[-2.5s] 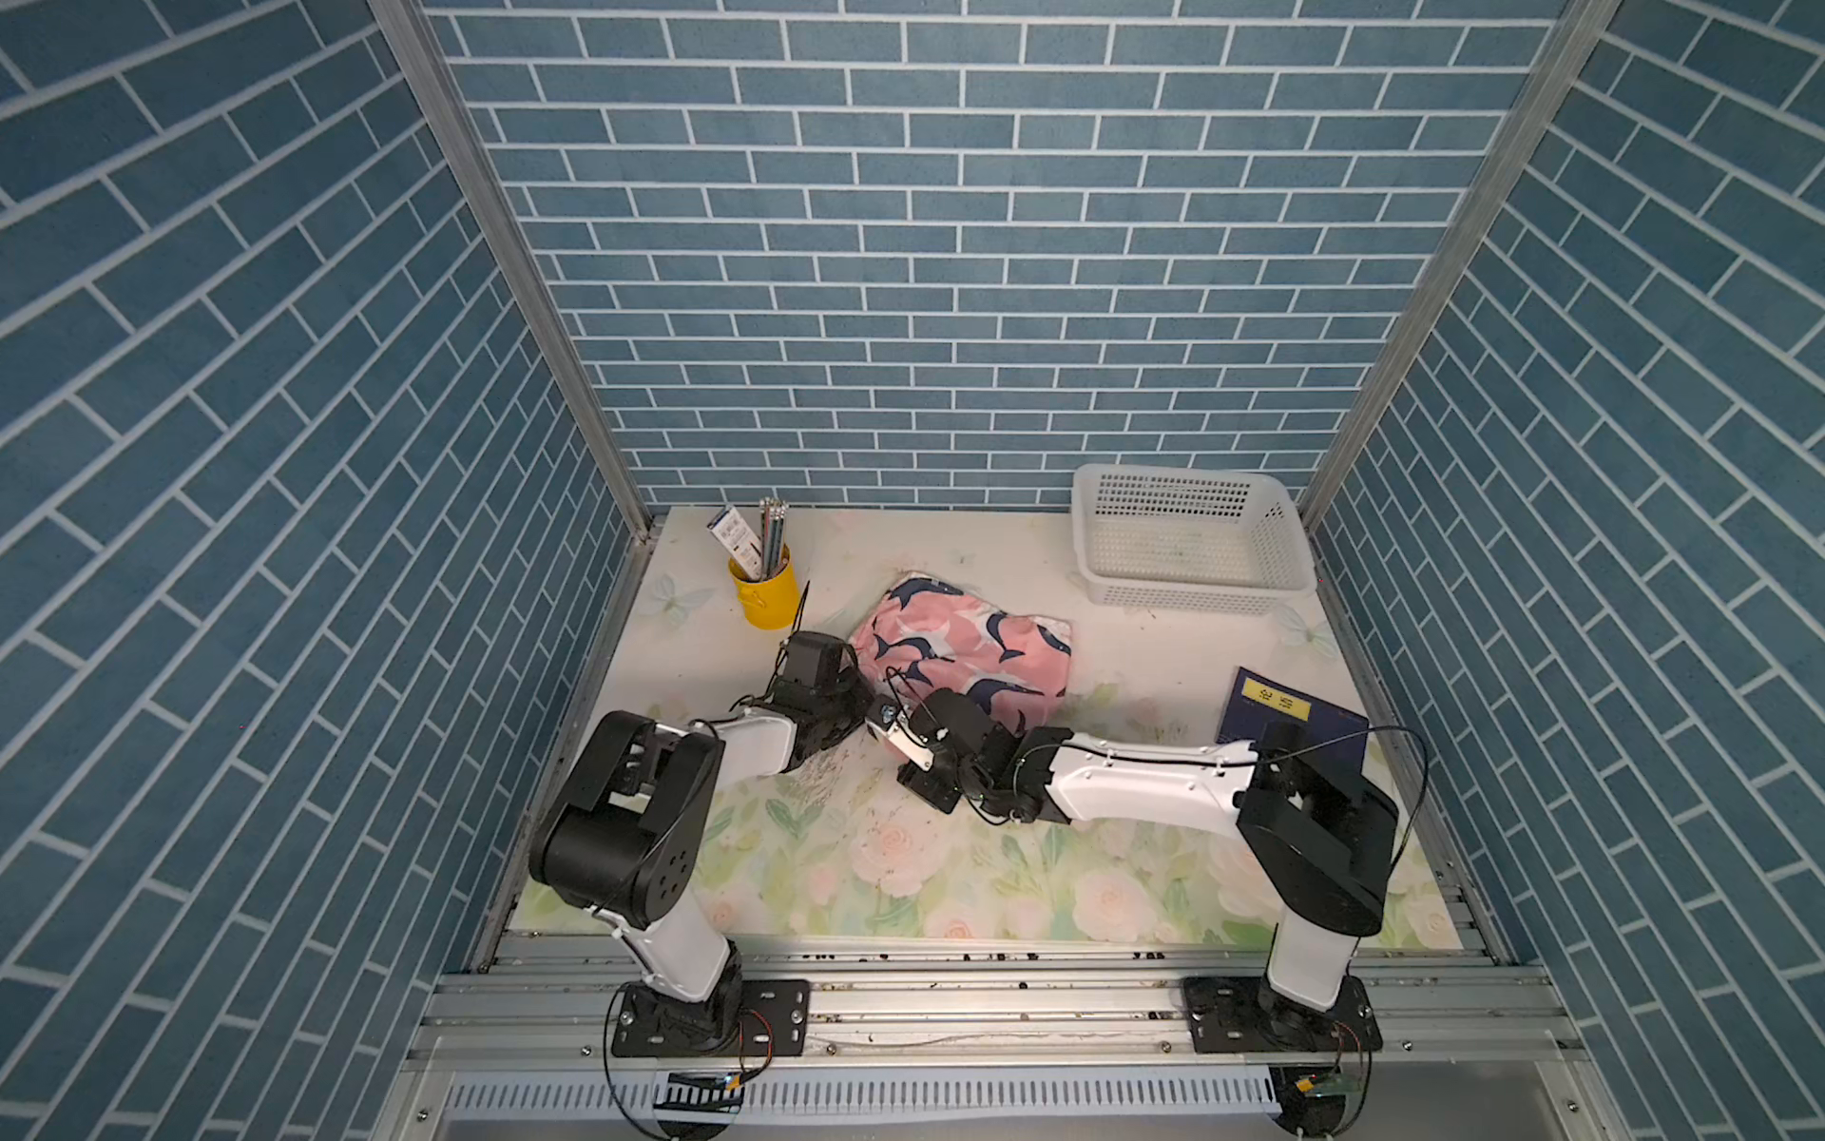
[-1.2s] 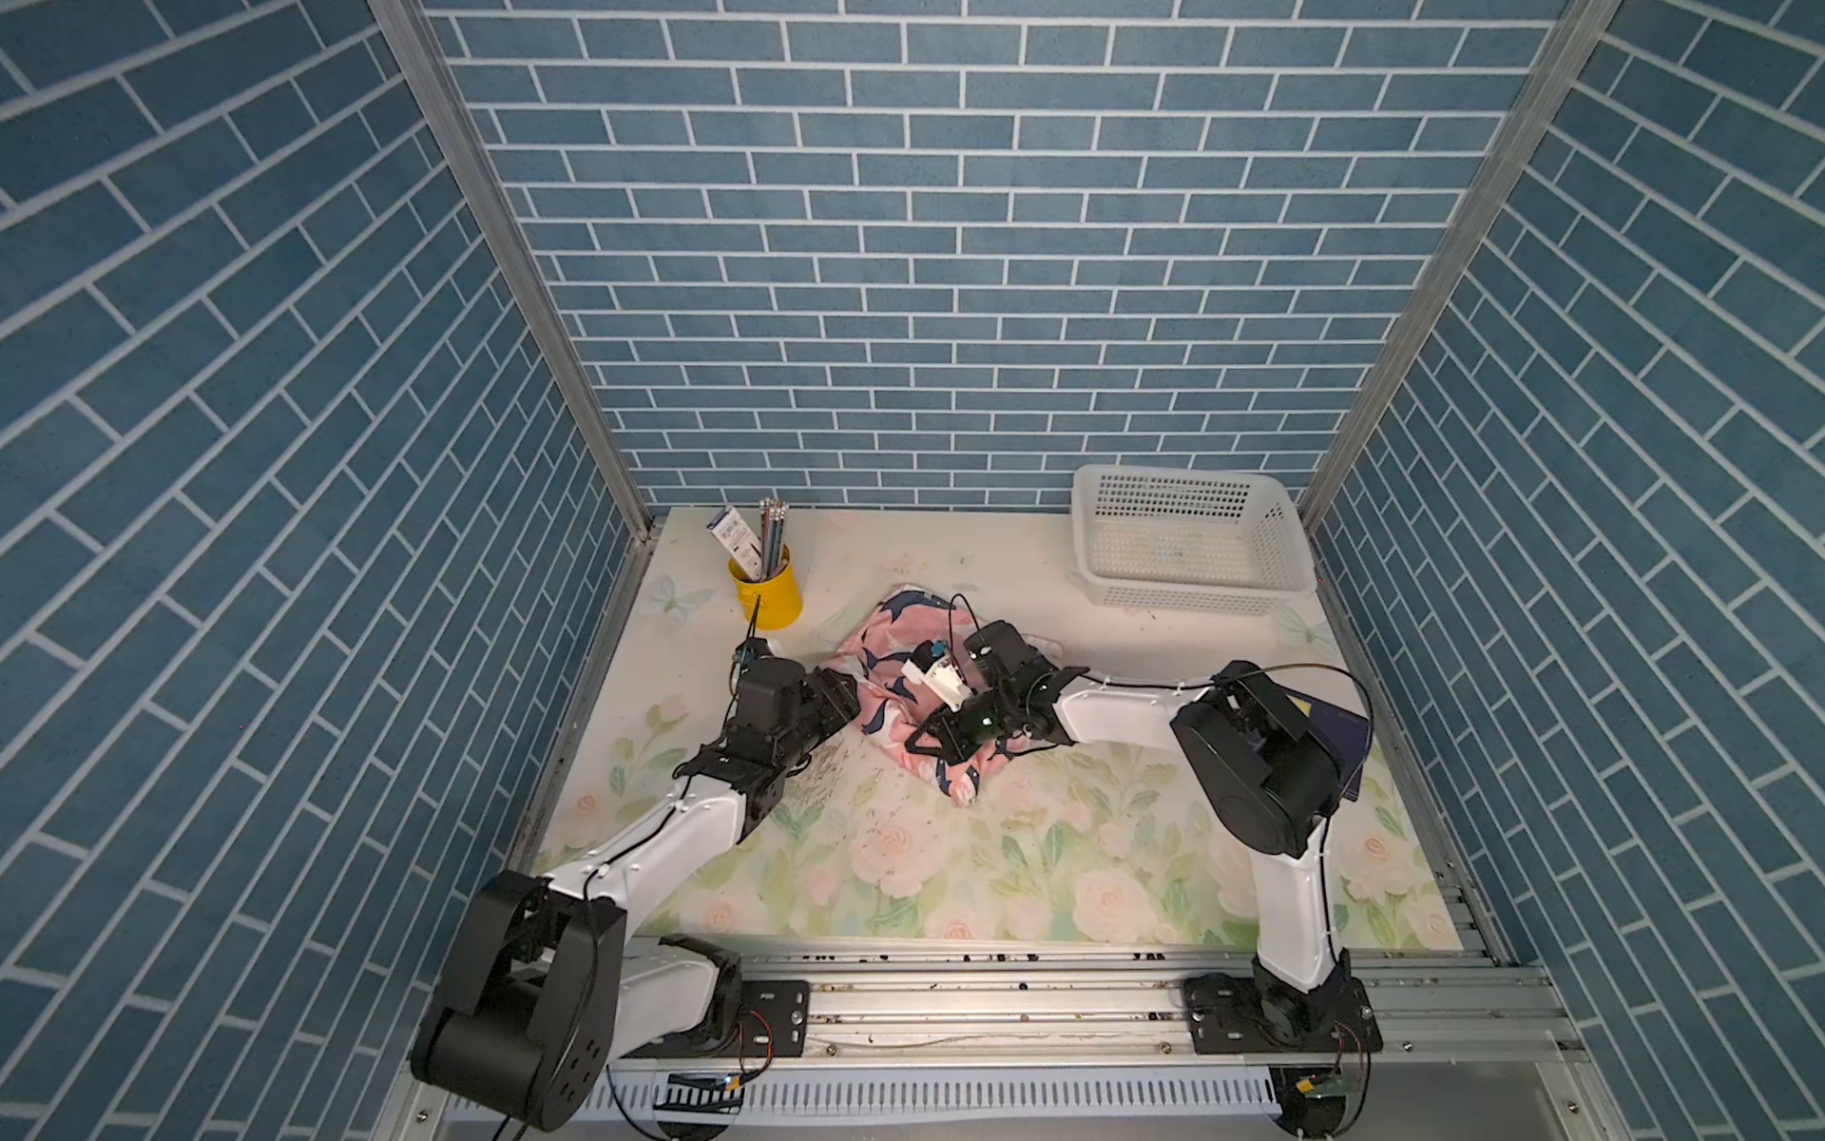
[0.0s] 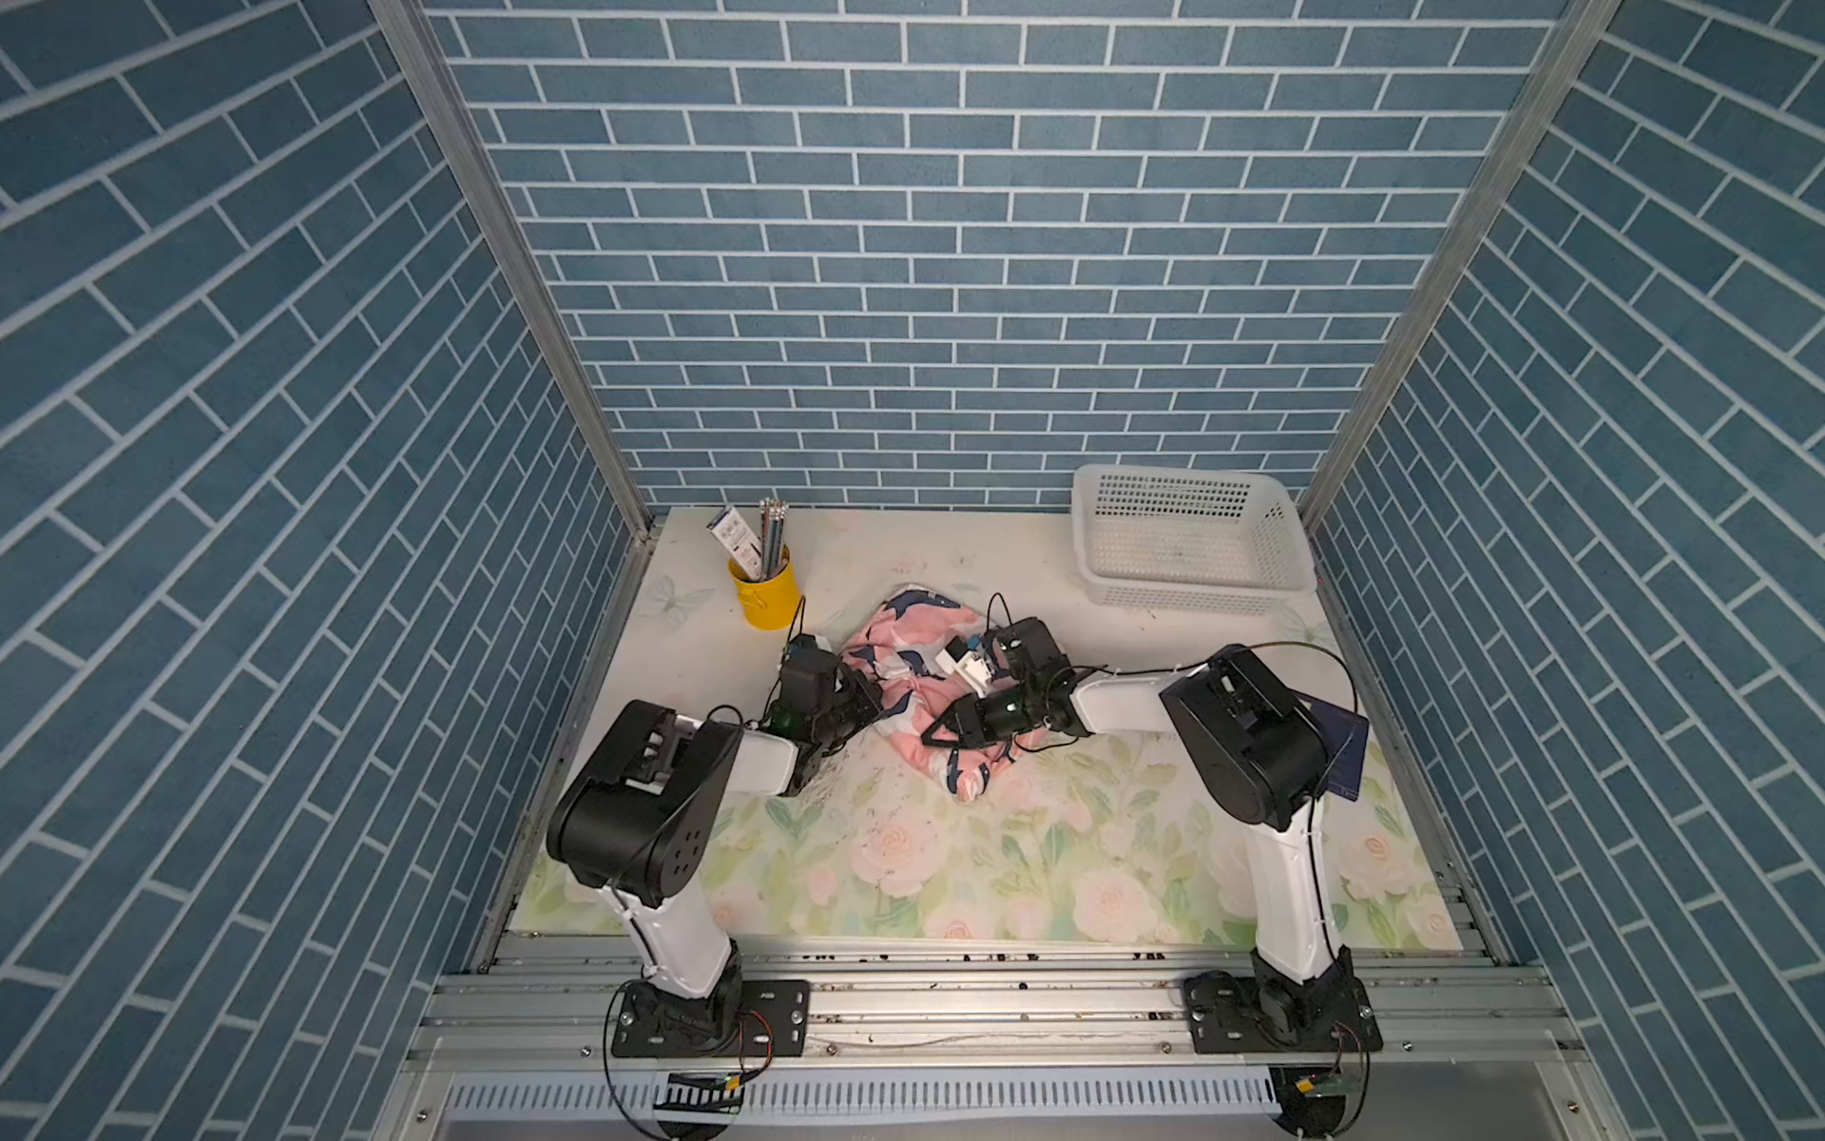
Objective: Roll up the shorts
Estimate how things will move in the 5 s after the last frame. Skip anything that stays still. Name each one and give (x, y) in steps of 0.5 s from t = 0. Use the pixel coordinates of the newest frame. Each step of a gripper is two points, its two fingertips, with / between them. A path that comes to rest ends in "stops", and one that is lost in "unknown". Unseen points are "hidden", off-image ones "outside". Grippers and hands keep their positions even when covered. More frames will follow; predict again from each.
robot's left gripper: (876, 690)/(879, 688) (876, 694)/(879, 692) (877, 695)/(880, 693) (879, 694)/(882, 691) (851, 688)/(882, 662) (830, 713)/(864, 687) (858, 688)/(891, 665) (885, 675)/(899, 665) (895, 673)/(898, 671) (894, 677)/(897, 675) (873, 684)/(906, 663)
robot's right gripper: (925, 739)/(933, 738) (935, 733)/(959, 711) (912, 774)/(931, 737) (926, 752)/(933, 737) (928, 738)/(931, 733) (921, 736)/(924, 735) (930, 739)/(932, 739) (938, 733)/(940, 734) (957, 711)/(979, 703) (921, 735)/(951, 702) (921, 731)/(925, 727)

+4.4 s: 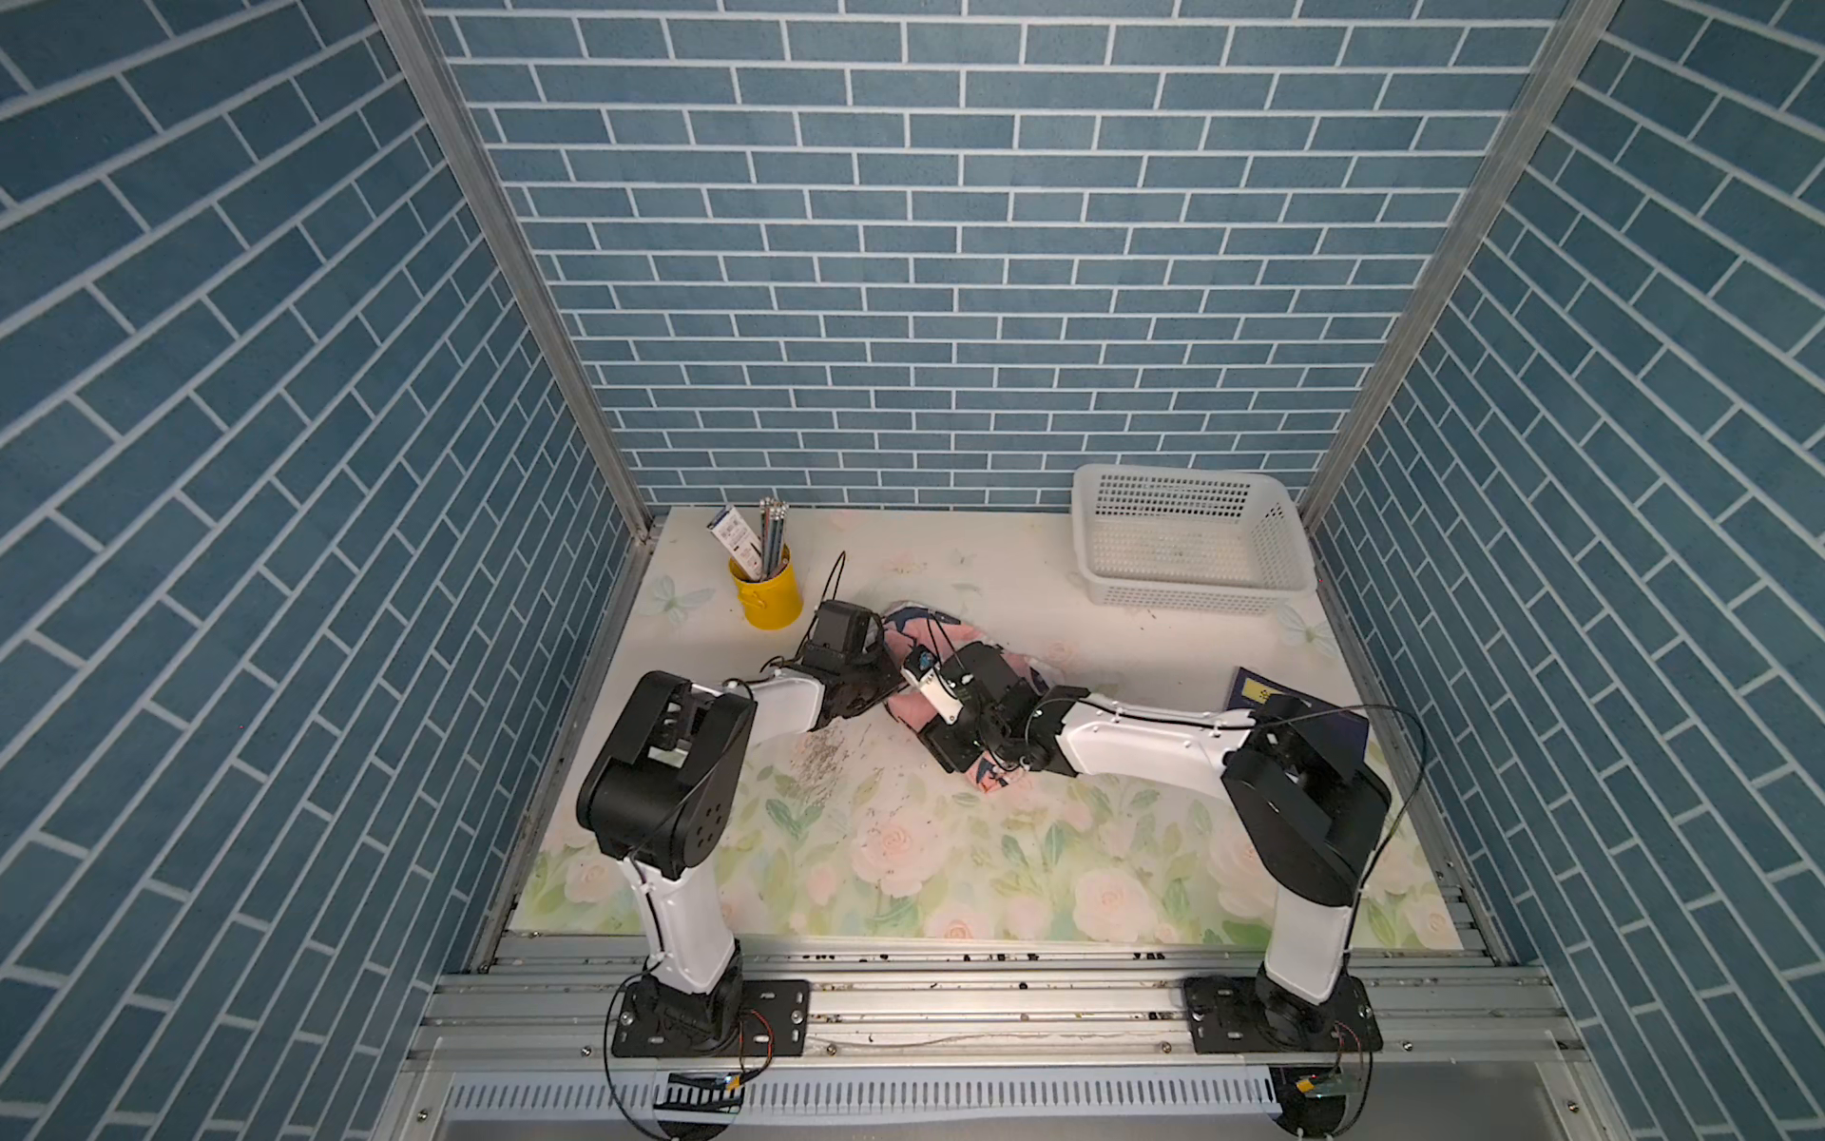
robot's left gripper: (894, 676)/(897, 674) (883, 683)/(907, 666) (848, 682)/(885, 659) (876, 697)/(909, 676) (900, 683)/(922, 669) (902, 681)/(925, 668) (903, 682)/(927, 668) (874, 665)/(910, 644) (880, 707)/(915, 686) (903, 691)/(932, 674) (907, 686)/(930, 674)
robot's right gripper: (922, 737)/(953, 704) (926, 732)/(929, 728) (929, 732)/(932, 731) (929, 734)/(931, 736) (939, 726)/(952, 731) (938, 713)/(969, 694) (926, 736)/(954, 710) (949, 715)/(952, 713) (932, 725)/(935, 725) (925, 725)/(930, 727) (958, 686)/(980, 689)

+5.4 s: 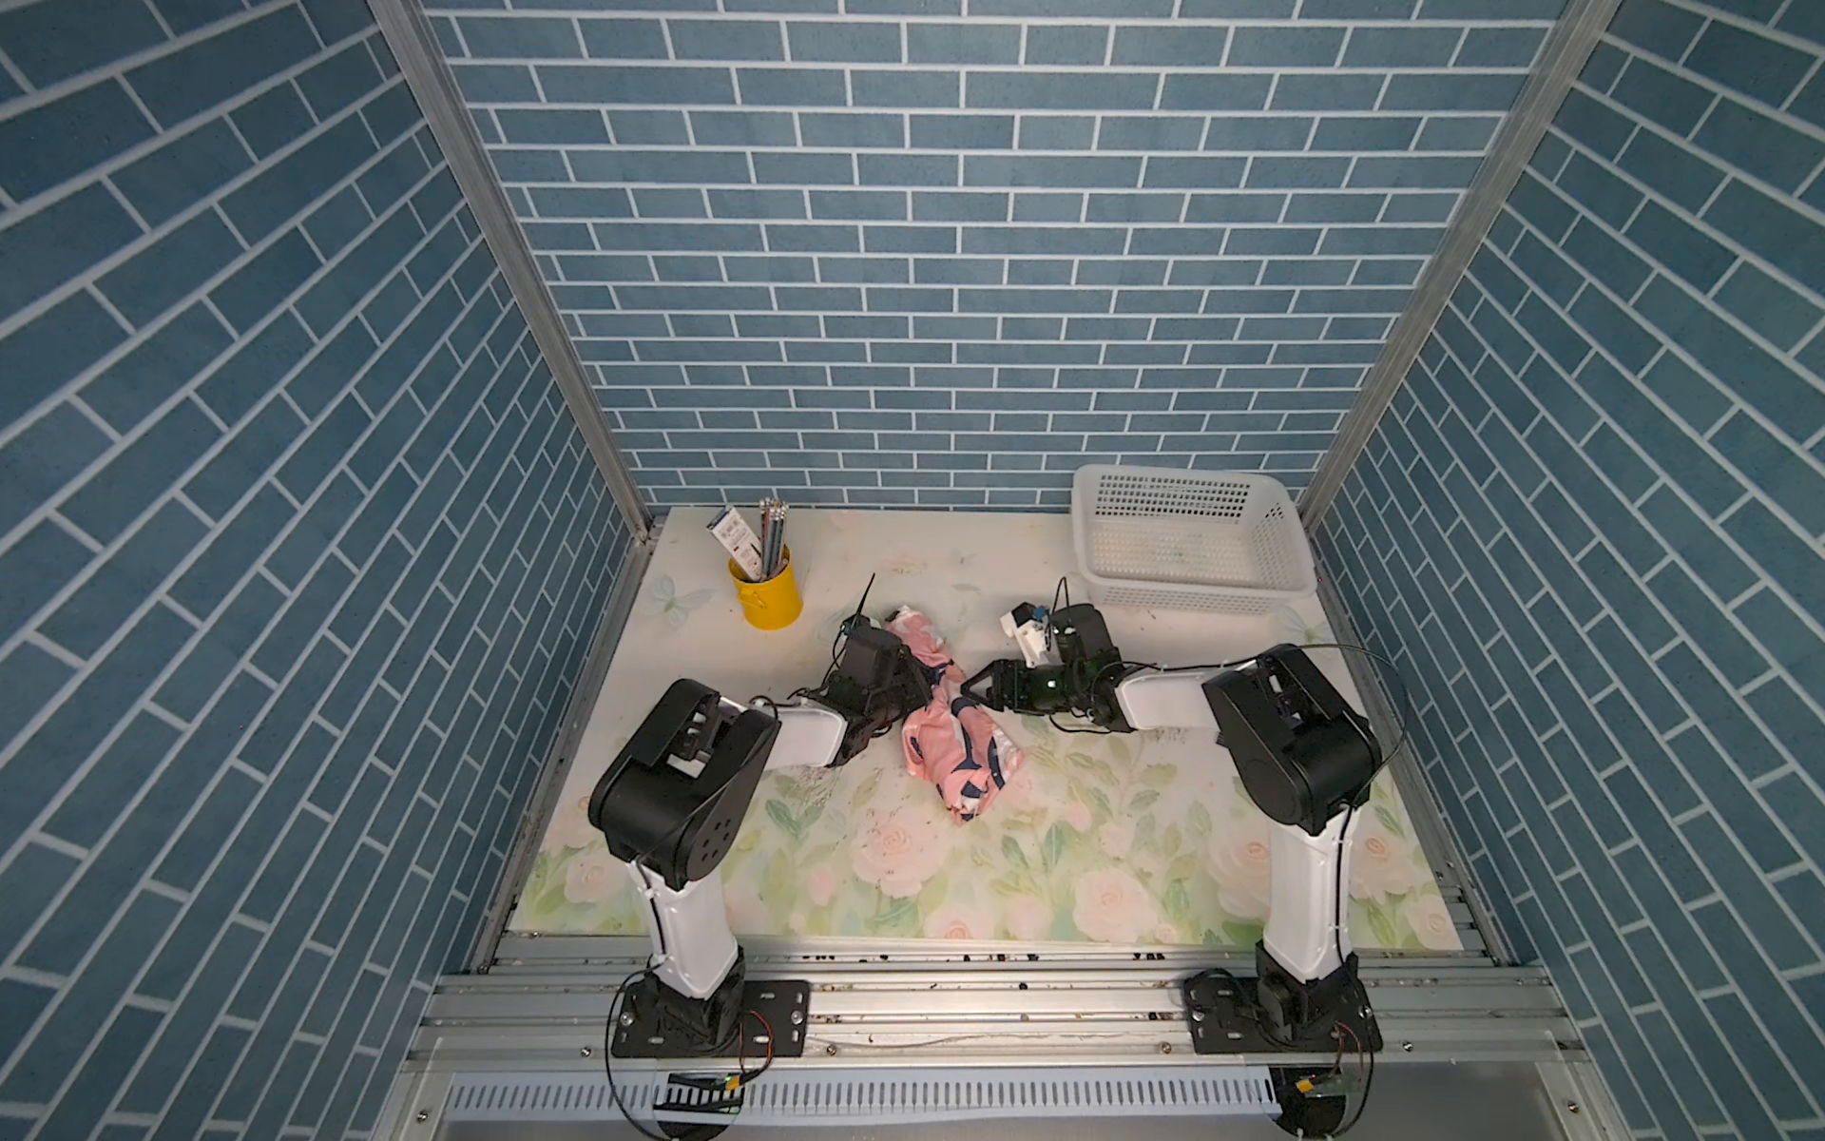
pink shorts with navy pattern: (950, 713) (950, 713) (944, 710) (944, 710) (941, 707) (941, 702) (952, 702) (983, 620) (1096, 518) (1161, 504) (1174, 503)
robot's left gripper: (907, 687)/(929, 675) (907, 686)/(929, 674) (911, 680)/(933, 668) (912, 679)/(934, 667) (912, 677)/(935, 666) (909, 679)/(943, 660) (849, 624)/(887, 600) (829, 673)/(869, 647) stops
robot's right gripper: (963, 689)/(987, 694) (948, 692)/(965, 696) (928, 714)/(946, 714) (926, 714)/(941, 715) (921, 711)/(939, 714) (931, 712)/(932, 712) (947, 708)/(948, 708) (977, 625)/(978, 625) (1087, 521)/(1088, 522) (1157, 493)/(1158, 495) (1164, 504)/(1165, 507)

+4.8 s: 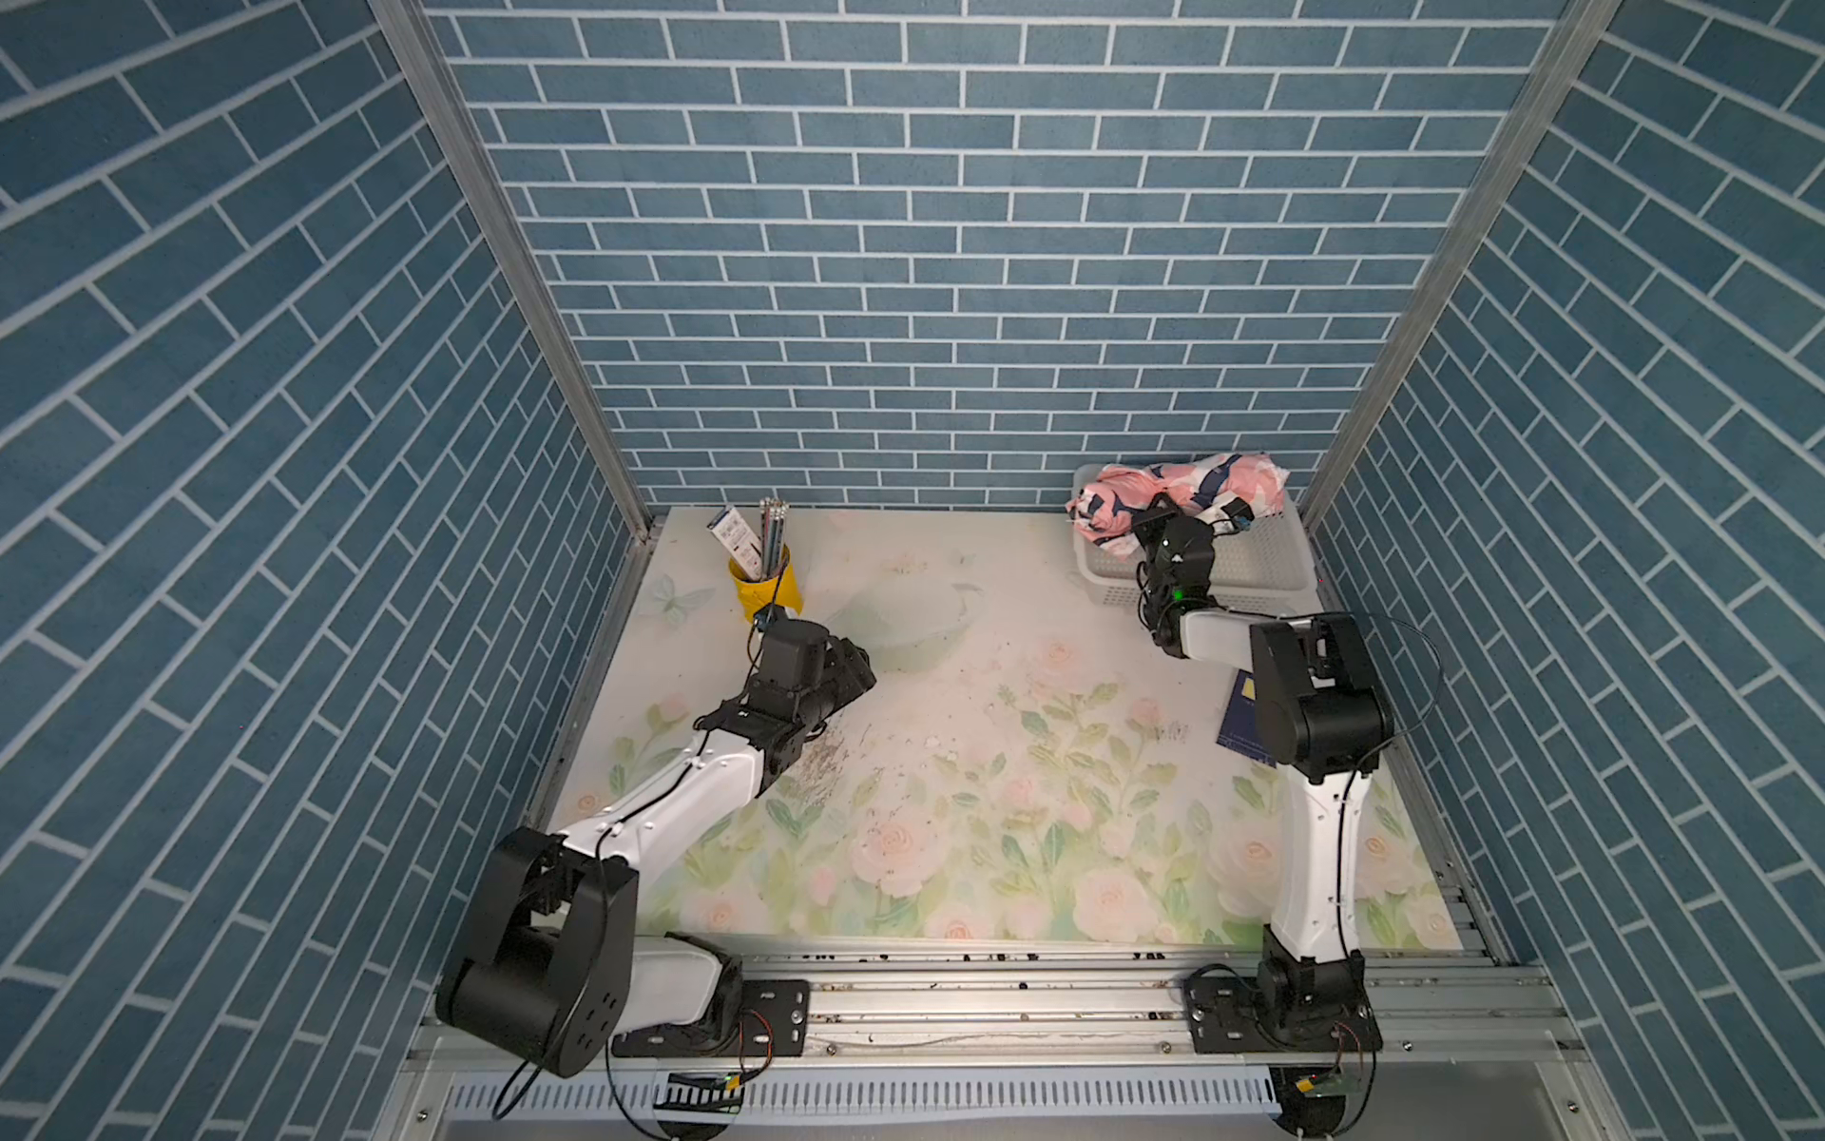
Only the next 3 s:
robot's left gripper: (825, 681)/(864, 654) (823, 687)/(862, 661) (821, 683)/(861, 656) (820, 677)/(859, 651) (813, 656)/(863, 626) (761, 615)/(832, 595) (685, 683)/(756, 664)
robot's right gripper: (1163, 495)/(1165, 498) (1161, 504)/(1162, 507) (1156, 501)/(1165, 525) (1160, 475)/(1178, 501) (1145, 495)/(1171, 516) (1161, 564)/(1230, 581) (1204, 642)/(1279, 653)

